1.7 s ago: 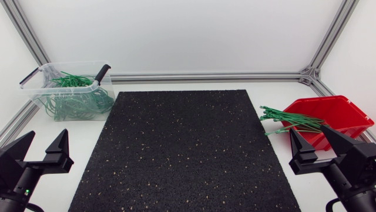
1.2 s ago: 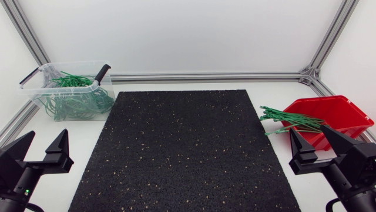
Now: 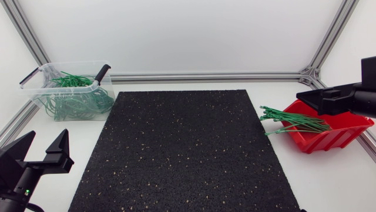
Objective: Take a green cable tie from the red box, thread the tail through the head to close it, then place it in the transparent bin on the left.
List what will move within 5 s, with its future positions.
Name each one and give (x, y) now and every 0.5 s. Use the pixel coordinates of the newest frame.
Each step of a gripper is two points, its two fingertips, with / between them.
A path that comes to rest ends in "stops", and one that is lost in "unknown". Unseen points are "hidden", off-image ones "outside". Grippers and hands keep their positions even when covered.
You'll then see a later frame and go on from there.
green cable tie: (301, 130) (301, 130) (301, 130) (301, 130) (301, 130) (301, 130) (302, 130) (303, 131) (307, 130) (304, 131) (276, 143)
robot's right gripper: (293, 95)/(317, 91) (292, 125)/(308, 106) (291, 142)/(299, 119) (289, 149)/(296, 126) (287, 145)/(291, 128) (288, 137)/(290, 131) (287, 136)/(288, 132) (287, 134)/(288, 133) (294, 124)/(294, 124) (283, 112)/(283, 112) (245, 116)/(245, 116)

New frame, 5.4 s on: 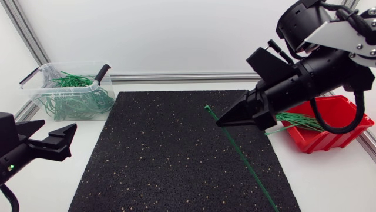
green cable tie: (243, 157) (220, 156) (198, 154) (187, 152) (185, 151) (185, 151) (185, 151) (184, 152) (184, 154) (180, 155) (175, 156)
robot's left gripper: (46, 121)/(79, 126) (84, 104)/(106, 113) (140, 102)/(147, 113) (160, 97)/(158, 103) (173, 105)/(172, 109) (175, 106)/(175, 108) (172, 99)/(173, 101) (175, 100)/(177, 103) (177, 101)/(177, 102) (179, 102)/(179, 102) (176, 98)/(177, 100)
robot's right gripper: (215, 126)/(215, 126) (188, 127)/(188, 127) (175, 120)/(175, 120) (171, 112)/(171, 112) (172, 109)/(172, 109) (172, 109)/(172, 109) (173, 109)/(173, 109) (172, 110)/(172, 110) (170, 111)/(170, 111) (165, 114)/(165, 114) (169, 117)/(169, 117)

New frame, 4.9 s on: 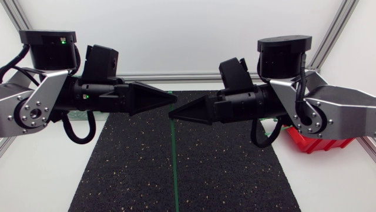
green cable tie: (175, 156) (177, 155) (180, 153) (180, 153) (179, 153) (175, 151) (164, 140) (156, 132) (149, 127) (150, 131) (151, 135)
robot's left gripper: (177, 100)/(178, 101) (176, 98)/(178, 100) (178, 100)/(180, 102) (181, 102)/(181, 103) (182, 102)/(182, 102) (174, 103)/(174, 103) (161, 84)/(161, 84) (151, 77)/(151, 77) (144, 75)/(144, 75) (145, 79)/(145, 79) (148, 82)/(148, 82)
robot's right gripper: (167, 115)/(167, 115) (172, 113)/(172, 113) (174, 110)/(174, 110) (174, 110)/(174, 110) (174, 110)/(174, 110) (175, 123)/(180, 119) (188, 142)/(198, 120) (196, 141)/(201, 111) (183, 125)/(179, 92) (167, 157)/(153, 136) (161, 180)/(147, 168)

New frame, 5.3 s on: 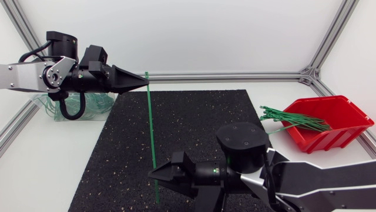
green cable tie: (152, 137) (151, 138) (152, 140) (152, 139) (152, 140) (151, 148) (148, 159) (148, 157) (151, 164) (157, 160) (161, 153)
robot's left gripper: (150, 83)/(150, 83) (149, 84)/(149, 84) (150, 86)/(150, 86) (147, 86)/(147, 86) (142, 96)/(142, 96) (143, 109)/(143, 109) (146, 115)/(146, 115) (149, 120)/(149, 120) (149, 129)/(149, 130) (156, 122)/(156, 122) (155, 108)/(155, 108)
robot's right gripper: (157, 183)/(146, 174) (157, 186)/(152, 183) (154, 188)/(151, 186) (151, 184)/(151, 184) (144, 173)/(144, 173) (153, 189)/(153, 189) (140, 194)/(140, 194) (137, 175)/(137, 175) (140, 162)/(140, 162) (144, 134)/(144, 134) (145, 143)/(145, 143)

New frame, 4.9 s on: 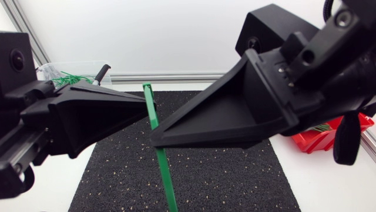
green cable tie: (162, 153) (159, 153) (160, 156) (160, 159) (160, 160) (162, 162) (163, 161) (162, 159) (161, 157) (160, 155) (158, 150)
robot's left gripper: (156, 108)/(157, 108) (155, 106)/(155, 107) (157, 113)/(157, 113) (155, 121)/(155, 121) (153, 122)/(153, 122) (155, 125)/(155, 126) (157, 125)/(157, 125) (157, 122)/(157, 122) (155, 121)/(155, 121) (155, 121)/(155, 121) (152, 117)/(152, 117)
robot's right gripper: (146, 141)/(146, 141) (141, 148)/(141, 148) (138, 151)/(138, 151) (146, 144)/(146, 144) (147, 143)/(147, 143) (150, 138)/(150, 138) (150, 139)/(150, 139) (148, 140)/(148, 140) (149, 135)/(149, 135) (148, 134)/(148, 134) (147, 125)/(147, 125)

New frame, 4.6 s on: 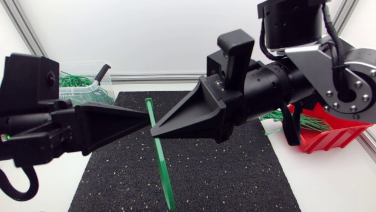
green cable tie: (160, 154) (157, 148) (151, 145) (156, 145) (152, 149) (153, 151) (154, 153) (155, 155) (156, 159) (162, 164) (165, 162)
robot's left gripper: (155, 120)/(155, 120) (152, 116)/(152, 116) (148, 116)/(148, 116) (148, 120)/(148, 120) (144, 127)/(144, 127) (147, 132)/(147, 132) (148, 133)/(148, 133) (148, 131)/(148, 131) (151, 136)/(151, 136) (159, 149)/(159, 149) (162, 150)/(162, 150)
robot's right gripper: (148, 134)/(148, 134) (146, 122)/(146, 122) (136, 115)/(136, 115) (130, 94)/(142, 115) (148, 35)/(162, 91) (149, 64)/(161, 96) (147, 97)/(153, 108) (138, 120)/(142, 124) (142, 125)/(142, 125) (145, 123)/(145, 123) (145, 121)/(145, 121)

